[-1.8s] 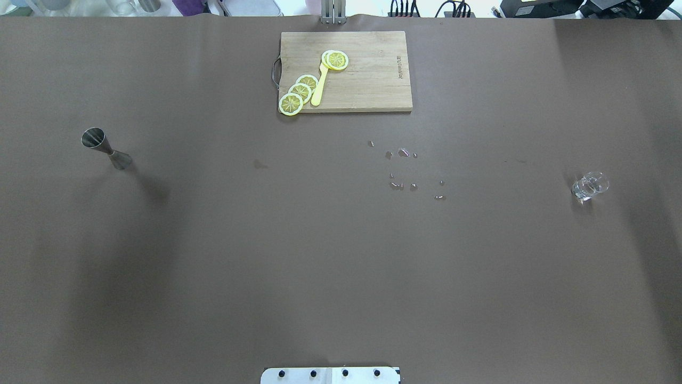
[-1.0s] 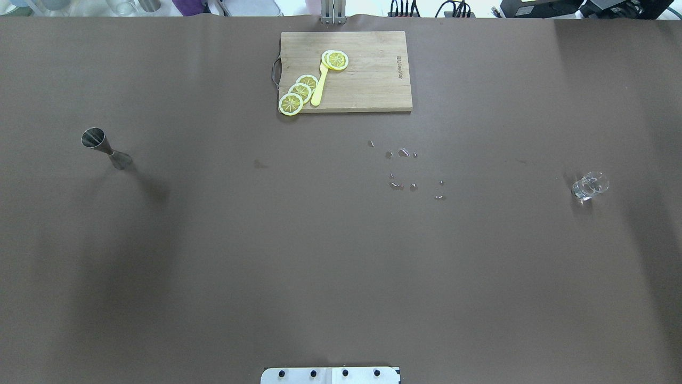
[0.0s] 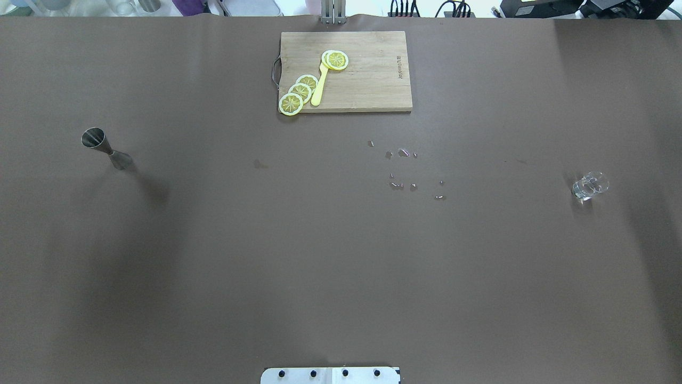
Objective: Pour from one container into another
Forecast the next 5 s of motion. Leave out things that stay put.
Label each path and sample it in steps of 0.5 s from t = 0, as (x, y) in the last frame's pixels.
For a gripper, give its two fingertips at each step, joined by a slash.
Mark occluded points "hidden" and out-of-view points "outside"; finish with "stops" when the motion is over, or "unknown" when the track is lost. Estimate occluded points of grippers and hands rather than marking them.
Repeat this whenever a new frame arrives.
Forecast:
robot's left gripper: outside outside outside outside outside outside/(3, 37) (26, 34)/(71, 39) (71, 44)/(118, 50) (86, 81)/(132, 86) (77, 120)/(121, 123) (72, 140)/(114, 141)

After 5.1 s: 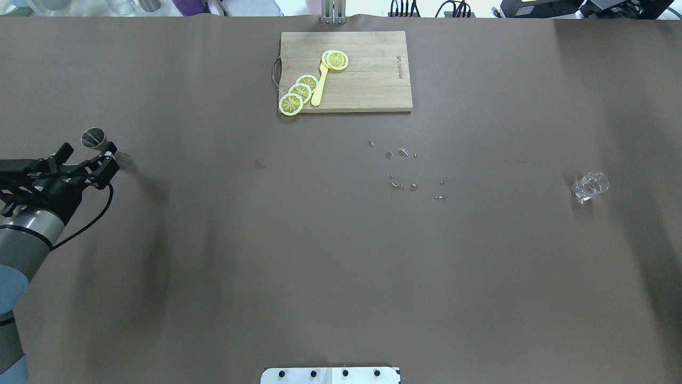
robot's left gripper: (72, 145)/(113, 144) (68, 153)/(108, 150) (71, 155)/(111, 153) (80, 154)/(119, 151) (87, 150)/(127, 148) (88, 149)/(128, 146) (82, 146)/(122, 143) (81, 146)/(121, 142) (83, 149)/(123, 144) (90, 147)/(127, 142) (91, 147)/(128, 142)
robot's right gripper: outside (648, 186)/(668, 162) (634, 188)/(645, 156) (624, 189)/(633, 158) (619, 188)/(627, 157) (606, 193)/(615, 161) (600, 193)/(609, 162) (591, 194)/(601, 164) (587, 196)/(598, 166) (577, 195)/(588, 166) (572, 192)/(584, 164)

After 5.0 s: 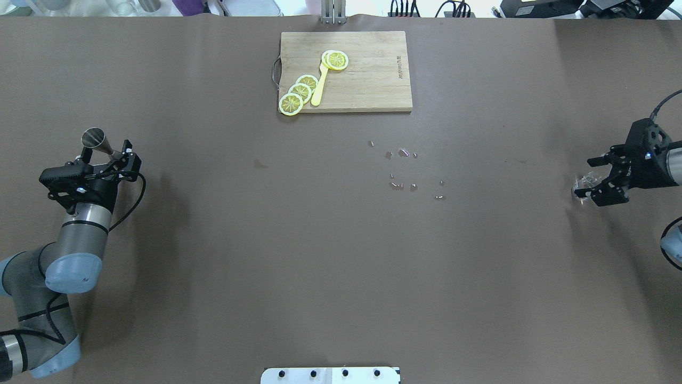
steel jigger: (107, 148) (107, 148) (107, 148) (107, 148) (109, 148) (111, 148) (112, 148) (112, 148) (112, 147) (125, 146) (142, 143)
small clear glass: (590, 187) (590, 187) (590, 187) (590, 187) (590, 187) (590, 187) (590, 187) (589, 188) (587, 190) (569, 181) (544, 169)
robot's left gripper: (91, 147)/(128, 142) (90, 148)/(127, 143) (91, 148)/(128, 144) (92, 149)/(128, 144) (111, 150)/(125, 148) (112, 148)/(125, 147) (112, 147)/(125, 146) (112, 147)/(124, 145) (115, 145)/(123, 144) (120, 139)/(129, 138) (131, 132)/(140, 131)
robot's right gripper: (573, 192)/(585, 164) (568, 192)/(581, 164) (567, 192)/(581, 164) (569, 194)/(582, 167) (571, 197)/(583, 171) (573, 198)/(583, 176) (574, 199)/(584, 178) (576, 198)/(583, 182) (576, 198)/(582, 182) (575, 195)/(581, 179) (560, 187)/(565, 170)

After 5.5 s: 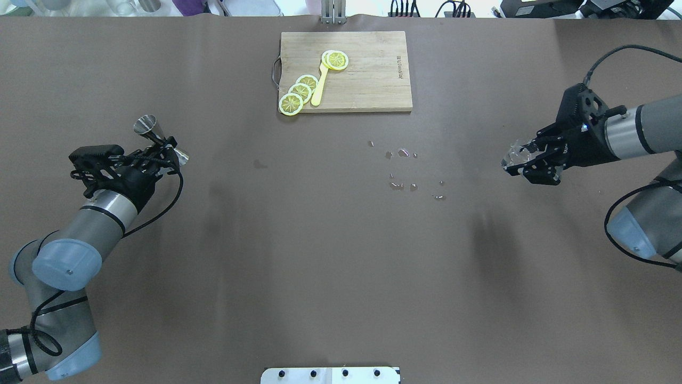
steel jigger: (160, 141) (199, 140) (241, 141) (267, 140) (290, 133) (312, 123) (331, 126) (356, 143) (375, 155) (388, 161) (392, 162)
small clear glass: (519, 157) (487, 149) (466, 138) (454, 138) (445, 142) (439, 146) (441, 146) (444, 151) (440, 157) (433, 159) (429, 162)
robot's left gripper: (166, 139)/(175, 139) (200, 136)/(209, 137) (244, 142)/(252, 147) (276, 143)/(282, 151) (301, 130)/(304, 139) (314, 122)/(315, 131) (331, 129)/(332, 138) (355, 150)/(356, 159) (373, 160)/(374, 169) (385, 166)/(386, 175) (391, 166)/(393, 176)
robot's right gripper: (507, 172)/(513, 154) (474, 164)/(479, 146) (454, 153)/(460, 135) (440, 159)/(445, 139) (432, 166)/(438, 145) (429, 166)/(435, 146) (432, 167)/(440, 148) (438, 171)/(446, 152) (435, 178)/(443, 159) (430, 179)/(438, 161) (425, 182)/(434, 164)

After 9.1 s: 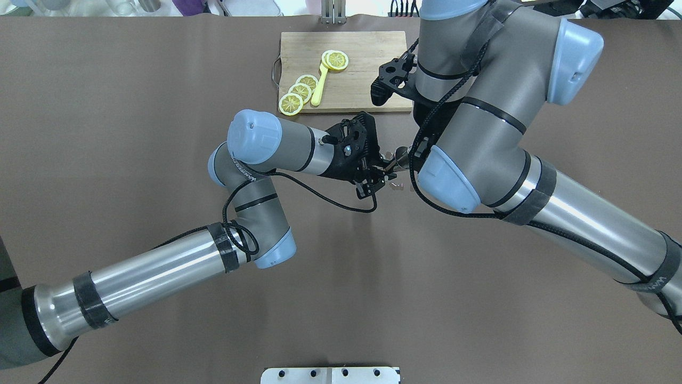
steel jigger: (395, 162) (395, 162) (395, 162) (395, 162) (395, 162) (395, 162) (395, 162) (396, 162) (399, 159) (388, 155) (353, 150)
small clear glass: (422, 159) (421, 159) (421, 158) (420, 158) (419, 157) (418, 157) (417, 154) (428, 153) (461, 145) (515, 159) (567, 171)
robot's left gripper: (393, 167)/(394, 176) (393, 167)/(394, 176) (393, 167)/(394, 176) (393, 167)/(394, 176) (395, 167)/(397, 176) (396, 166)/(397, 176) (396, 166)/(397, 175) (396, 166)/(397, 175) (397, 164)/(399, 174) (390, 160)/(391, 169) (354, 152)/(355, 162)
robot's right gripper: (424, 177)/(434, 160) (424, 178)/(434, 160) (423, 177)/(433, 160) (423, 177)/(433, 160) (425, 178)/(435, 161) (427, 178)/(436, 160) (427, 177)/(436, 159) (437, 178)/(445, 159) (461, 171)/(467, 151) (514, 180)/(519, 159) (565, 189)/(567, 168)

